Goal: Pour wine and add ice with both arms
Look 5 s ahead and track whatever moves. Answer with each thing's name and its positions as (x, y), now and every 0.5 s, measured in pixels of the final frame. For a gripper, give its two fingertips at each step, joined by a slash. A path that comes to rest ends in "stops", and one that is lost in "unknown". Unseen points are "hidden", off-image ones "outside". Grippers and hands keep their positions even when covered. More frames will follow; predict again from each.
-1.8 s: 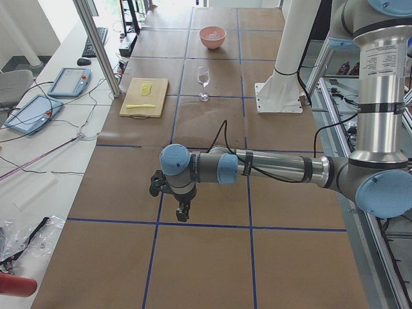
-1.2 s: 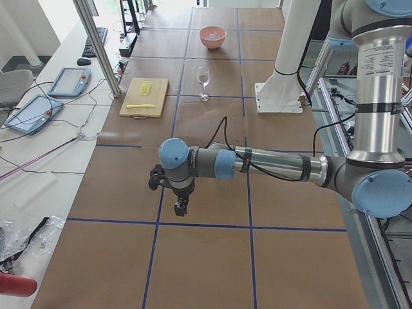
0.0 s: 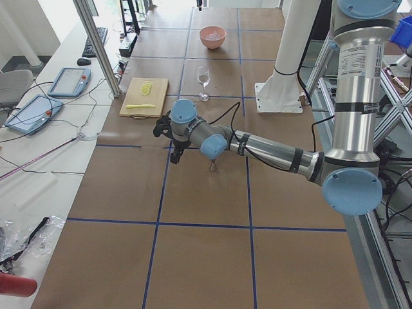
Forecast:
robot's left gripper: (177, 162)/(186, 145) (189, 146)/(197, 132) (204, 149)/(211, 133) (203, 152)/(209, 137) (206, 154)/(210, 138) (211, 158)/(214, 143) (214, 162)/(218, 147) (217, 168)/(220, 153) (216, 170)/(219, 155) (214, 170)/(217, 157) (213, 169)/(215, 156)

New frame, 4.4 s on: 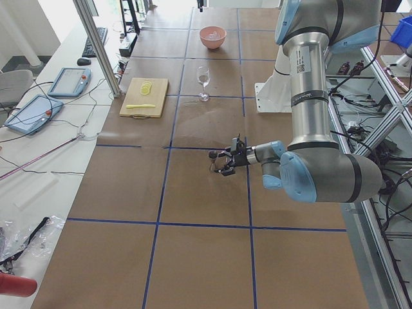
steel jigger: (213, 161) (213, 161) (213, 161) (213, 161) (213, 161) (213, 161) (213, 161) (213, 156) (213, 139) (213, 117) (212, 101)
robot's left gripper: (215, 171)/(218, 156) (214, 169)/(216, 156) (210, 169)/(213, 156) (208, 168)/(210, 157) (207, 168)/(209, 157) (208, 167)/(209, 158) (208, 166)/(209, 161) (208, 161)/(209, 158) (210, 143)/(211, 140) (209, 117)/(210, 114) (208, 102)/(209, 100)

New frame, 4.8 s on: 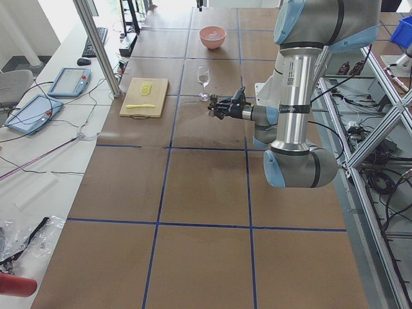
steel jigger: (213, 106) (210, 97) (206, 88) (204, 81) (203, 78) (203, 76) (202, 74) (200, 73) (199, 72) (197, 71) (196, 70)
robot's left gripper: (208, 108)/(210, 105) (205, 98)/(207, 96) (198, 89)/(200, 88) (200, 83)/(202, 83) (200, 80)/(203, 80) (199, 80)/(202, 80) (197, 78)/(200, 79) (197, 77)/(199, 79) (195, 76)/(198, 78) (193, 74)/(195, 77) (192, 73)/(194, 76)

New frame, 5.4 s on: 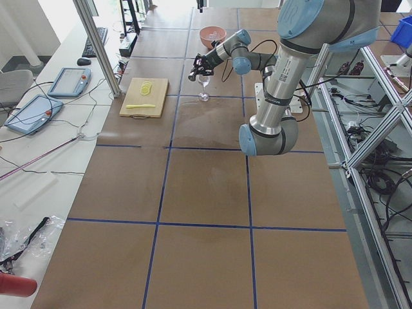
steel jigger: (195, 69) (197, 83) (198, 102) (199, 126) (202, 146) (205, 151) (207, 155) (210, 158) (213, 160) (215, 163) (217, 164)
robot's left gripper: (191, 73)/(194, 76) (192, 85)/(195, 86) (194, 105)/(196, 105) (194, 129)/(196, 127) (197, 149)/(199, 146) (202, 160)/(204, 157) (204, 159)/(205, 156) (206, 162)/(207, 159) (210, 165)/(211, 162) stops

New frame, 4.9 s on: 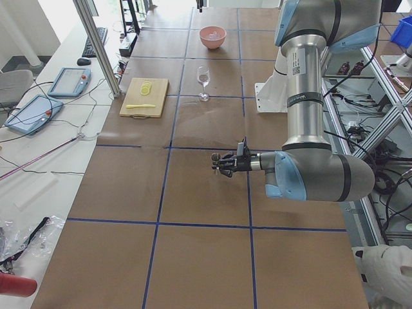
robot's left gripper: (212, 167)/(213, 164) (213, 167)/(214, 164) (214, 168)/(215, 164) (215, 168)/(216, 164) (216, 170)/(218, 160) (217, 173)/(221, 161) (221, 171)/(226, 160) (224, 172)/(228, 161) (225, 173)/(231, 162) (227, 178)/(233, 169) (223, 185)/(230, 176)

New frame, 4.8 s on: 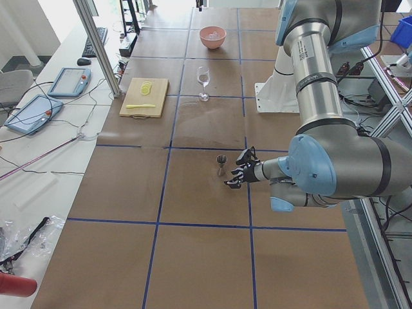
robot's left gripper: (225, 182)/(232, 173) (221, 187)/(228, 178) (218, 192)/(225, 183) (214, 192)/(222, 182) (209, 192)/(216, 180) (204, 195)/(212, 180) (202, 207)/(209, 188) (198, 206)/(204, 187) (205, 207)/(210, 187) (211, 208)/(215, 188) (211, 207)/(214, 187)
robot's right gripper: (201, 13)/(199, 10) (201, 13)/(199, 10) (201, 13)/(199, 10) (202, 14)/(199, 11) (201, 16)/(198, 12) (200, 20)/(198, 17) (202, 29)/(202, 25) (203, 31)/(204, 27) (206, 35)/(209, 30) (210, 38)/(213, 33) (211, 39)/(214, 35)

